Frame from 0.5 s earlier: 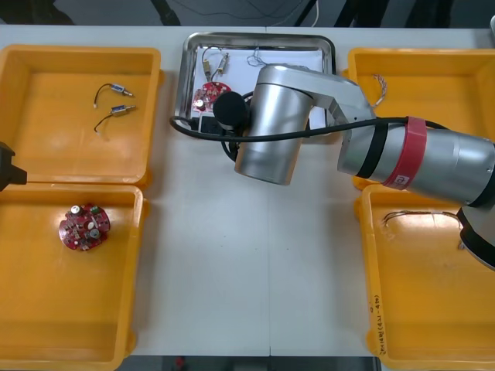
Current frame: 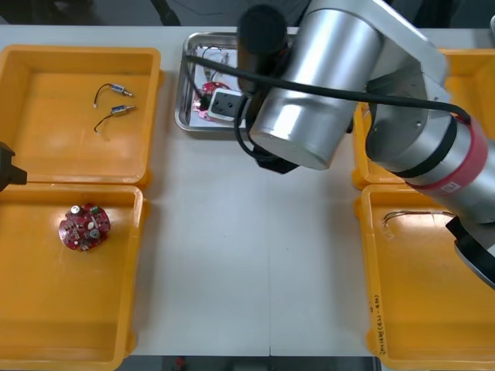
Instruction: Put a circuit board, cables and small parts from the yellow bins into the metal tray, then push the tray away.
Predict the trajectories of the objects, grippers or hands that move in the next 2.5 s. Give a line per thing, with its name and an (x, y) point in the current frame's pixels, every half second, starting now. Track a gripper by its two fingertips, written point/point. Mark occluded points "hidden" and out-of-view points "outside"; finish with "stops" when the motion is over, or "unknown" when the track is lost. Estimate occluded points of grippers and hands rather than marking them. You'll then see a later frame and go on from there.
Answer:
robot's right gripper: (273, 153)/(283, 125) (313, 146)/(338, 128) (416, 160)/(445, 157) (469, 190)/outside (477, 207)/outside (477, 213)/outside

